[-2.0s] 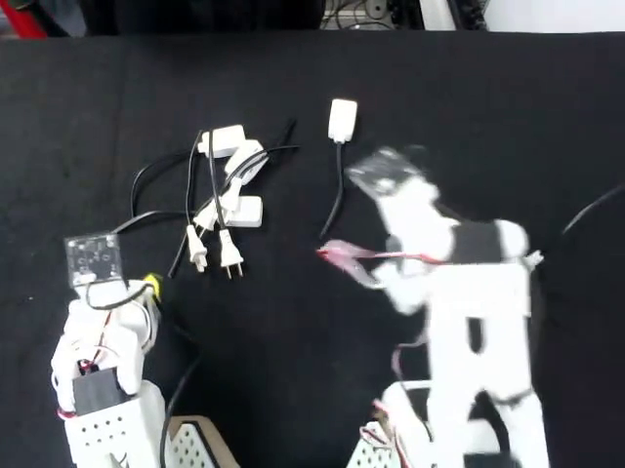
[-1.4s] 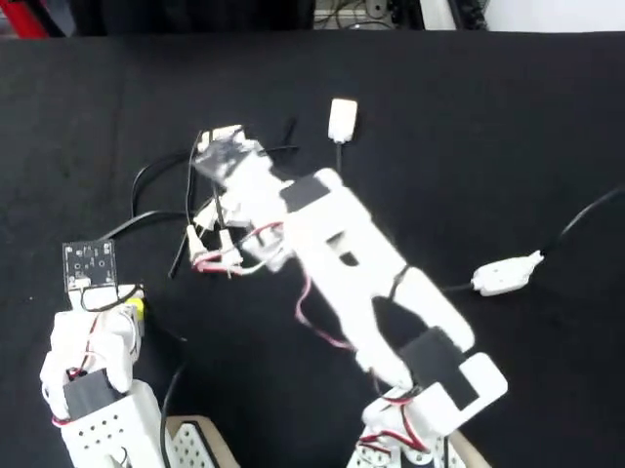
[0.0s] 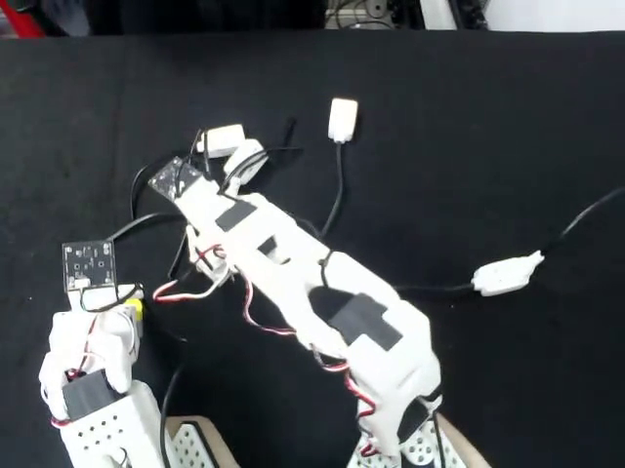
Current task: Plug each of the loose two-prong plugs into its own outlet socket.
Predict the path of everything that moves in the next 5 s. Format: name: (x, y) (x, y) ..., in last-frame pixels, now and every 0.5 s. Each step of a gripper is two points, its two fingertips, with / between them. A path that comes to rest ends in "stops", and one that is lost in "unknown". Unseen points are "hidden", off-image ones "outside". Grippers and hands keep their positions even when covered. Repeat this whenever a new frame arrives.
white two-prong plug with black cord: (225, 250) (249, 242) (376, 235) (428, 240) (438, 244) (445, 246) stops
white outlet socket with black cord: (343, 121) (343, 121) (343, 121) (343, 121) (343, 121) (343, 121) (343, 121) (343, 121) (346, 132) (351, 182) (299, 215)
left gripper: (138, 300)/(130, 301) (139, 300)/(131, 301) (159, 290)/(145, 290) (231, 253)/(196, 249) (307, 244)/(270, 234) (346, 228)/(310, 218) (349, 214)/(320, 206) (346, 204)/(326, 198) (340, 202)/(333, 199) (325, 237)/(318, 231) (254, 266)/(248, 260)
right gripper: (219, 252)/(230, 243) (244, 246)/(256, 237) (369, 237)/(383, 233) (421, 240)/(435, 240) (431, 243)/(445, 245) (438, 245)/(452, 247) stops

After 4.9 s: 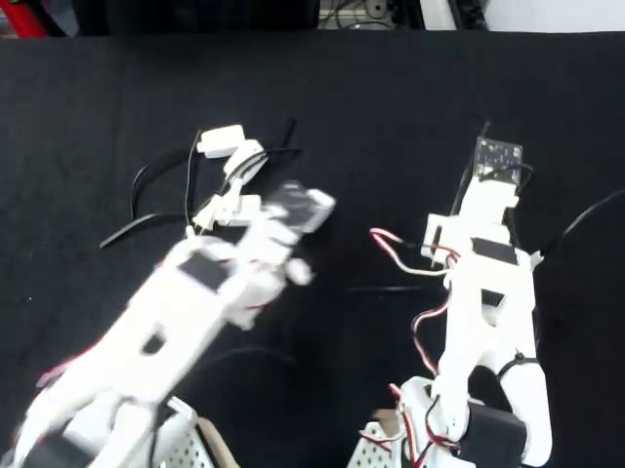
white outlet socket with black cord: (313, 211) (242, 232) (220, 245) (231, 251) (235, 254) (235, 254) (235, 254) (235, 254) hidden hidden (237, 285)
left gripper: (269, 262)/(262, 256) (198, 280)/(191, 274) (195, 288)/(176, 277) (236, 290)/(197, 271) (262, 276)/(212, 260) (263, 268)/(219, 256) (256, 270)/(223, 259) (247, 270)/(220, 256) (248, 312)/(223, 295) (261, 325)/(225, 301) (273, 337)/(227, 306)

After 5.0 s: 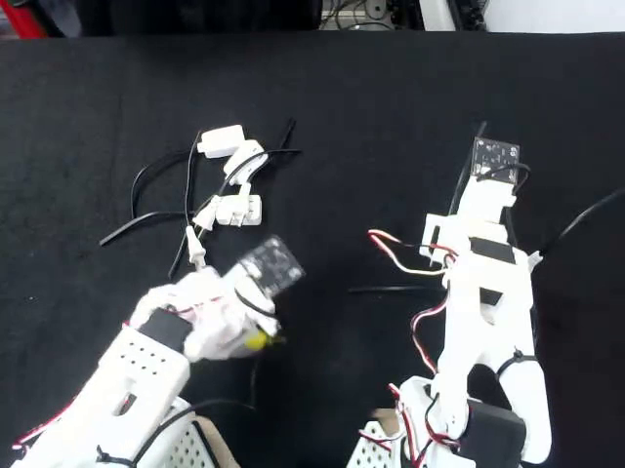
white two-prong plug with black cord: (445, 247) (445, 246) (425, 241) (351, 243) (319, 285) (324, 280) (330, 282) (334, 289) (332, 292) (329, 284) (298, 303)
left gripper: (273, 337)/(227, 306) (235, 305)/(214, 291) (229, 297)/(207, 287) (206, 297)/(187, 290) (170, 301)/(159, 298) (167, 300)/(156, 298) (166, 299)/(156, 297) (168, 299)/(157, 297) (168, 299)/(157, 297) (169, 299)/(158, 297) (180, 271)/(157, 274)
right gripper: (438, 246)/(452, 248) (438, 245)/(451, 247) (418, 241)/(432, 242) (345, 246)/(358, 240) (313, 289)/(325, 281) (318, 284)/(330, 276) (324, 286)/(335, 279) (328, 293)/(339, 285) (326, 295)/(338, 288) (323, 288)/(335, 280) (291, 308)/(301, 298)

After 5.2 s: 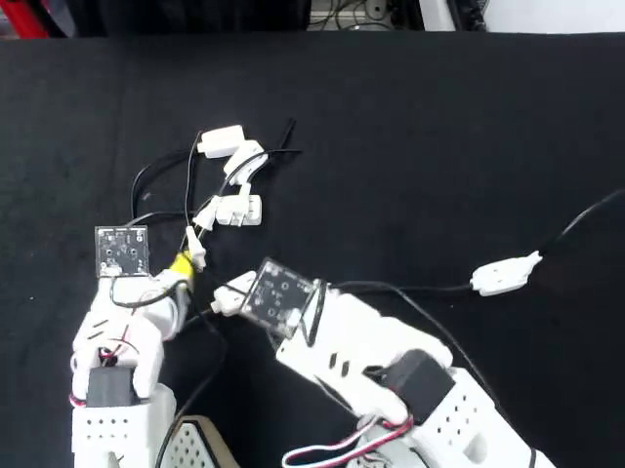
white two-prong plug with black cord: (283, 327) (256, 320) (257, 316) (261, 306) (267, 287) (274, 268) (257, 256) (250, 265) (252, 261) (242, 273) (249, 283)
left gripper: (187, 253)/(156, 259) (258, 275)/(219, 262) (277, 271)/(233, 257) (276, 265)/(229, 255) (243, 258)/(198, 255) (211, 250)/(166, 255) (233, 257)/(191, 256) (242, 261)/(199, 258) (243, 264)/(202, 259) (248, 278)/(210, 264) (248, 270)/(206, 263)
right gripper: (275, 332)/(284, 321) (251, 326)/(260, 314) (252, 322)/(261, 310) (255, 312)/(265, 301) (260, 291)/(272, 282) (266, 271)/(279, 263) (247, 259)/(261, 252) (241, 268)/(255, 261) (242, 263)/(256, 257) (232, 275)/(247, 269) (238, 287)/(253, 280)

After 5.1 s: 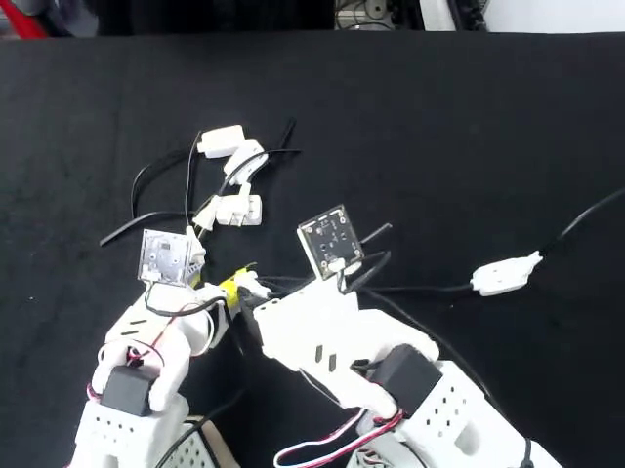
white two-prong plug with black cord: (251, 285) (253, 284) (255, 284) (261, 279) (260, 276) (261, 278) (265, 286) (263, 291) (277, 290) (313, 280) (375, 267)
white outlet socket with black cord: (234, 296) (236, 296) (237, 296) (238, 295) (237, 294) (240, 295) (241, 298) (239, 303) (253, 303) (290, 293) (352, 280)
left gripper: (248, 267)/(204, 262) (205, 279)/(175, 276) (161, 291)/(146, 291) (144, 295)/(135, 296) stops
right gripper: (240, 290)/(255, 282) (244, 289)/(257, 281) (248, 289)/(260, 279) (255, 284)/(266, 274) (254, 281)/(265, 271) (255, 282)/(266, 273) (259, 291)/(270, 281) (257, 295)/(268, 286) (271, 294)/(282, 284) (307, 284)/(319, 274) (370, 270)/(382, 262)

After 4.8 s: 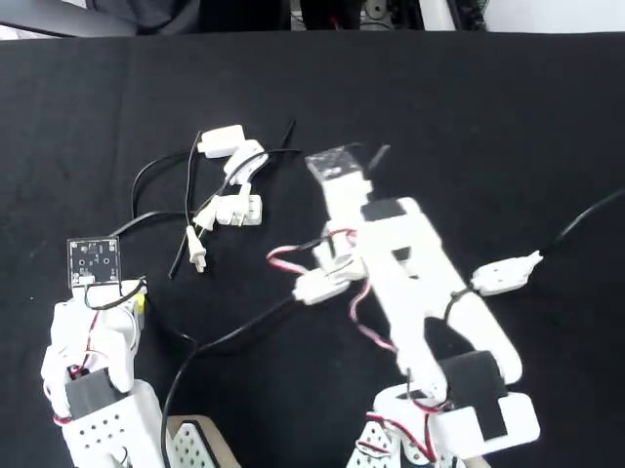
white two-prong plug with black cord: (344, 270) (424, 264) (493, 266) (506, 267) stops
white outlet socket with black cord: (320, 284) (400, 277) (468, 279) (481, 280) stops
joined white plug and socket: (507, 274) (511, 275) (530, 278) (543, 279) stops
left gripper: (144, 295)/(135, 296) (144, 295)/(135, 296) (144, 295)/(135, 296) (144, 295)/(135, 296) (144, 295)/(135, 296) (144, 295)/(135, 296) (144, 295)/(135, 296) (144, 295)/(135, 296) (147, 272)/(121, 278) (150, 244)/(103, 255) (221, 204)/(172, 197)
right gripper: (338, 274)/(350, 265) (418, 266)/(431, 260) (486, 267)/(500, 264) (499, 267)/(516, 267) (498, 265)/(528, 269) (496, 264)/(541, 271) (425, 258)/(467, 257) (309, 241)/(339, 230) (326, 247)/(348, 239) (376, 259)/(393, 256) (376, 265)/(391, 262)

